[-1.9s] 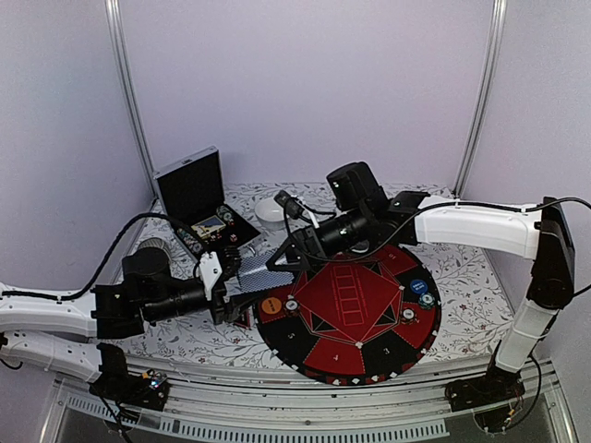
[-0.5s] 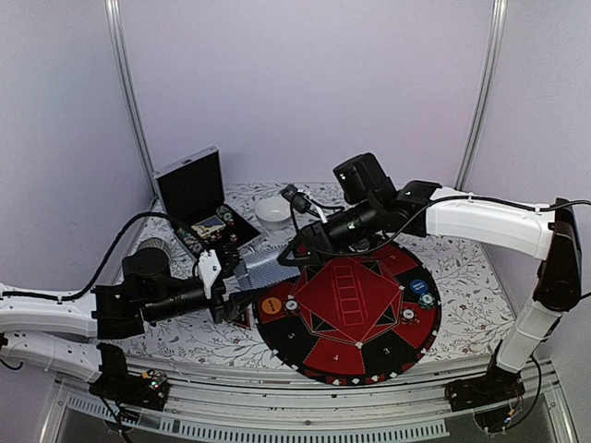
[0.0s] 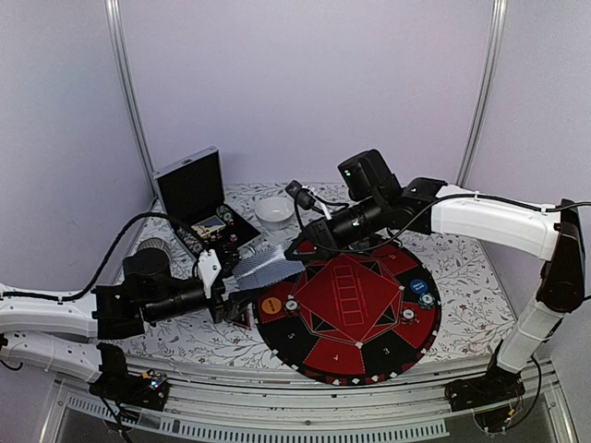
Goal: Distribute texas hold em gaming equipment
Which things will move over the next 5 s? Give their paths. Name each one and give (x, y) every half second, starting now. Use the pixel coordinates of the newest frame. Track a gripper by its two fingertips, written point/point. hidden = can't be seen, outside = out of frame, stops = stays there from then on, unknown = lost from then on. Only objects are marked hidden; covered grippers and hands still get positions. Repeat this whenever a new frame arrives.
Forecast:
deck of blue-backed cards: (260, 273) (257, 273) (254, 272) (251, 269) (247, 267) (247, 267) (248, 268) (252, 272) (256, 273) stops
blue-backed playing card: (277, 264) (284, 257) (289, 277) (294, 304) (299, 331) (298, 338) stops
blue-backed playing card: hidden (260, 271) (257, 270) (253, 268) (249, 265) (248, 265) (250, 266) (253, 271) (258, 272) (262, 272) (266, 271)
robot's left gripper: (253, 265)/(265, 288) (251, 266)/(263, 289) (246, 267)/(259, 289) (239, 262)/(252, 284) (240, 263)/(252, 285) (239, 263)/(252, 284) (240, 263)/(252, 284) (243, 266)/(255, 289) (252, 270)/(263, 292) stops
robot's right gripper: (287, 256)/(288, 256) (295, 249)/(296, 249) (311, 226)/(311, 226) (336, 291)/(337, 291) (310, 330)/(311, 330) (302, 327)/(307, 326) (305, 301)/(327, 290) (332, 219)/(362, 204) (299, 249)/(316, 237) (273, 263)/(289, 251) (272, 268)/(293, 255)

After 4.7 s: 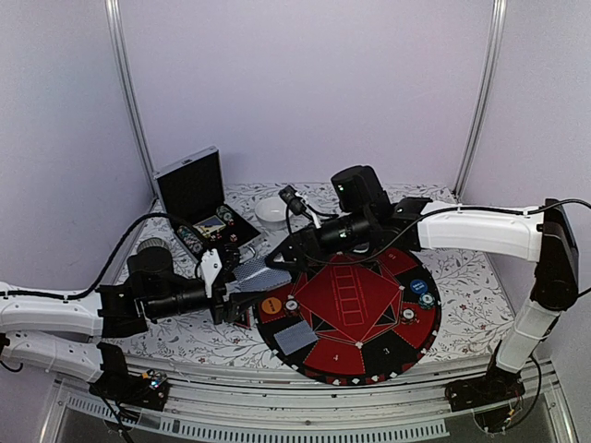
blue-backed playing card: (263, 272) (269, 270) (274, 268) (275, 268) (278, 267) (320, 262) (365, 256) (395, 268) (399, 267) (404, 266) (405, 266)
robot's right gripper: (267, 263)/(284, 252) (276, 267)/(298, 252) (280, 264)/(288, 257) (281, 263)/(288, 258) (288, 255)/(289, 254) (301, 238)/(301, 238) (387, 204)/(387, 204) (400, 256)/(400, 256) (412, 256)/(412, 256) (411, 253)/(413, 250) (411, 228)/(430, 203)

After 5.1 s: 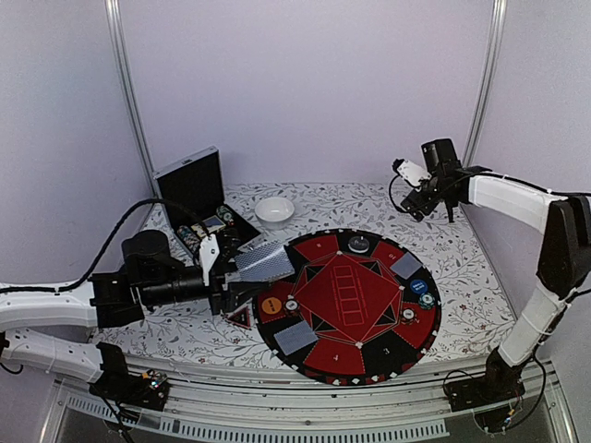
deck of blue-backed cards: (263, 264) (253, 258) (265, 248) (264, 256) stops
blue-backed playing card: (265, 262) (255, 257) (268, 246) (267, 255) (269, 255) (274, 252) (282, 248) (287, 246) (291, 246) (304, 239) (340, 255)
robot's left gripper: (258, 259)/(267, 283) (248, 255)/(258, 279) (263, 242)/(273, 267) (265, 249)/(272, 276) (262, 253)/(269, 279) (262, 253)/(269, 279) (264, 254)/(271, 280) (267, 250)/(273, 277) (265, 252)/(272, 278) stops
robot's right gripper: (407, 206)/(430, 181) (382, 146)/(400, 125) (279, 248)/(294, 226) (266, 261)/(287, 245) (273, 255)/(295, 241) (281, 252)/(287, 247) (289, 248)/(292, 246) (293, 245)/(295, 242) (294, 245)/(298, 241) (307, 239)/(308, 238) (358, 231)/(358, 231)

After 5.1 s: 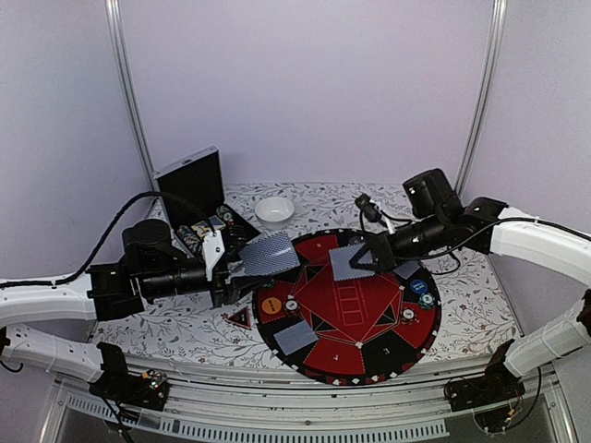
blue-backed playing card: (352, 262) (302, 329) (296, 335) (296, 339) stops
blue-backed playing card: (270, 254) (270, 254) (270, 254) (270, 254) (270, 254) (270, 255) (272, 260) (273, 261) (279, 262) (293, 257) (316, 249)
robot's right gripper: (350, 266)/(351, 266) (304, 329)/(304, 329) (295, 337)/(295, 337) (298, 339)/(299, 339) (299, 335)/(310, 333) (313, 299)/(343, 285) (310, 237)/(328, 216) (273, 261)/(294, 240) (287, 258)/(311, 239) (294, 255)/(295, 253) (319, 240)/(320, 239)

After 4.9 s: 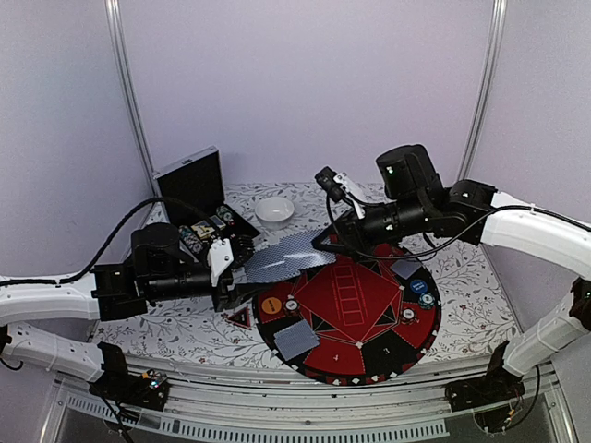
blue-backed playing card: (307, 250) (373, 237) (397, 245) (401, 258) (405, 268) stops
robot's right gripper: (314, 244)/(315, 243) (393, 212)/(393, 211) (405, 257)/(405, 256) (409, 269)/(409, 268) (405, 262)/(406, 261) (408, 258)/(408, 257) (411, 262)/(414, 251) (411, 251)/(422, 222) (375, 145)/(405, 116) (298, 245)/(311, 219) (272, 266)/(289, 245)

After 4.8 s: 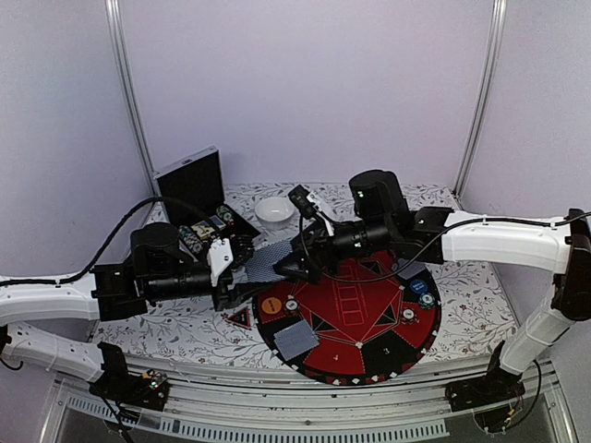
blue-backed playing card: (272, 263) (273, 262) (277, 260) (284, 256) (290, 253) (297, 250) (307, 239) (359, 254) (384, 273) (375, 294) (366, 314)
robot's right gripper: (275, 269)/(290, 246) (272, 261)/(291, 244) (277, 258)/(287, 248) (285, 256)/(290, 250) (294, 251)/(295, 250) (299, 248)/(300, 247) (309, 237)/(310, 237) (369, 217)/(370, 217) (390, 290)/(391, 290) (380, 310)/(382, 310) (356, 322)/(357, 322)

